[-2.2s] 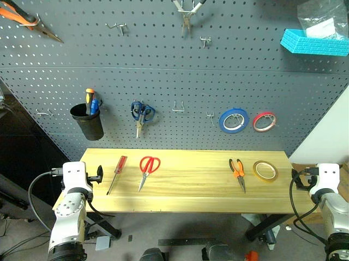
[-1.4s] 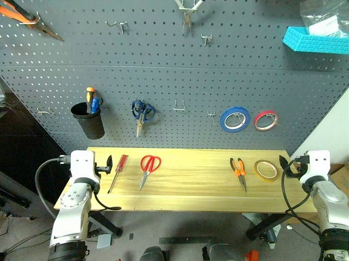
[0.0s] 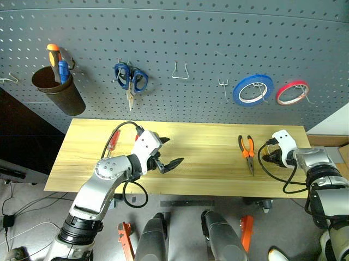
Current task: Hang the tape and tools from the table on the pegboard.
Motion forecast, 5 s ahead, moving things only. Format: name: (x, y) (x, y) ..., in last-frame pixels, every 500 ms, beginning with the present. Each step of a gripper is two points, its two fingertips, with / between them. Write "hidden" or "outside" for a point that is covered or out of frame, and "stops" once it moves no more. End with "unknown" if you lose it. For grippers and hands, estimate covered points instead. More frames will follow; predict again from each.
yellow tape roll: (274, 153) (280, 154) (265, 136) (238, 106) (233, 99) (230, 99) (225, 98) (222, 99) (222, 97) (221, 97) (219, 97)
left gripper: (170, 139)/(184, 158) (174, 140)/(187, 161) (171, 131)/(185, 152) (161, 119)/(178, 140) (158, 118)/(176, 138) (158, 118)/(176, 137) (159, 116)/(177, 135) (159, 119)/(175, 138) (163, 122)/(178, 142) (166, 125)/(180, 145) (163, 125)/(178, 145)
right gripper: (262, 158)/(281, 153) (272, 158)/(280, 155) (255, 147)/(260, 145) (228, 119)/(233, 117) (223, 113)/(229, 112) (222, 113)/(227, 111) (218, 113)/(224, 110) (218, 141)/(249, 136) (227, 149)/(257, 146) (235, 149)/(255, 147) (237, 150)/(248, 149)

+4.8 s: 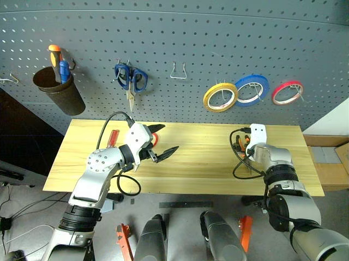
orange and black pliers: (244, 153) (241, 152) (232, 129) (209, 91) (187, 53) (178, 35) (177, 45) (179, 60) (180, 69) (181, 72) (177, 71)
left gripper: (165, 126)/(179, 146) (161, 125)/(176, 144) (146, 125)/(164, 141) (137, 118)/(158, 133) (128, 110)/(152, 125) (126, 107)/(149, 121) (127, 107)/(151, 121) (129, 108)/(153, 122) (132, 111)/(155, 125) (131, 130)/(153, 140) (121, 154)/(143, 160)
right gripper: (237, 148)/(251, 147) (237, 154)/(244, 153) (228, 135)/(236, 134) (205, 99)/(213, 98) (183, 64)/(190, 62) (172, 47)/(181, 45) (172, 55)/(181, 53) (173, 62)/(184, 56) (172, 61)/(186, 48) (182, 57)/(211, 54) (179, 169)/(193, 146)

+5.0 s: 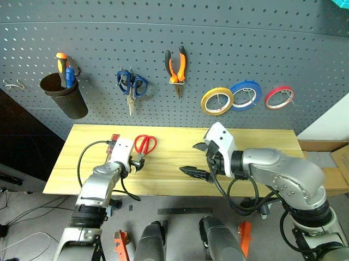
orange and black pliers: (177, 71) (177, 71) (176, 71) (173, 70) (177, 68) (178, 67) (178, 67) (178, 67) (178, 67) (179, 67) (178, 62)
red-handled scissors: (143, 151) (143, 151) (148, 147) (143, 154) (124, 138) (110, 95) (128, 95) (126, 96) (130, 91) (130, 89) (128, 85)
left gripper: (121, 154)/(143, 160) (130, 154)/(152, 158) (139, 153)/(145, 155) (135, 163)/(140, 164) (113, 148)/(119, 150) (98, 109)/(105, 111) (114, 107)/(120, 110) (113, 108)/(119, 111) (108, 125)/(130, 135) (85, 141)/(114, 145) (87, 141)/(111, 142)
right gripper: (179, 169)/(193, 146) (176, 166)/(189, 143) (181, 163)/(194, 140) (187, 160)/(200, 138) (195, 158)/(205, 130) (195, 142)/(207, 114) (193, 140)/(204, 111) (185, 119)/(201, 90) (185, 132)/(203, 107) (171, 146)/(186, 129) (157, 148)/(172, 132)

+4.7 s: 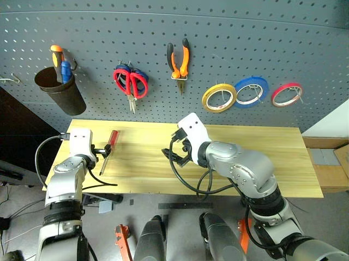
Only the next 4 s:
yellow tape roll: (219, 98) (221, 93) (220, 90) (218, 90) (220, 92) (222, 98) (220, 100) (219, 101) (211, 107)
orange and black pliers: (179, 66) (177, 59) (174, 55) (173, 55) (177, 59) (182, 66) (181, 69) (180, 70) (175, 77)
red-handled scissors: (131, 89) (125, 83) (121, 80) (119, 80) (124, 82) (132, 87) (131, 89) (130, 90) (129, 97)
red-handled screwdriver: (109, 151) (106, 148) (103, 149) (99, 148) (76, 116) (29, 49) (35, 40) (53, 69) (63, 87)
left gripper: (80, 143)/(110, 145) (91, 140)/(112, 140) (99, 139)/(111, 139) (97, 138)/(105, 139) (69, 105)/(83, 106) (14, 38)/(36, 38) (19, 26)/(40, 26) (22, 27)/(51, 27) (78, 26)/(114, 39)
right gripper: (161, 150)/(176, 135) (155, 146)/(169, 131) (153, 140)/(167, 123) (157, 130)/(172, 109) (159, 126)/(174, 96) (159, 122)/(171, 90) (151, 113)/(164, 80) (143, 107)/(159, 74) (160, 117)/(177, 86)

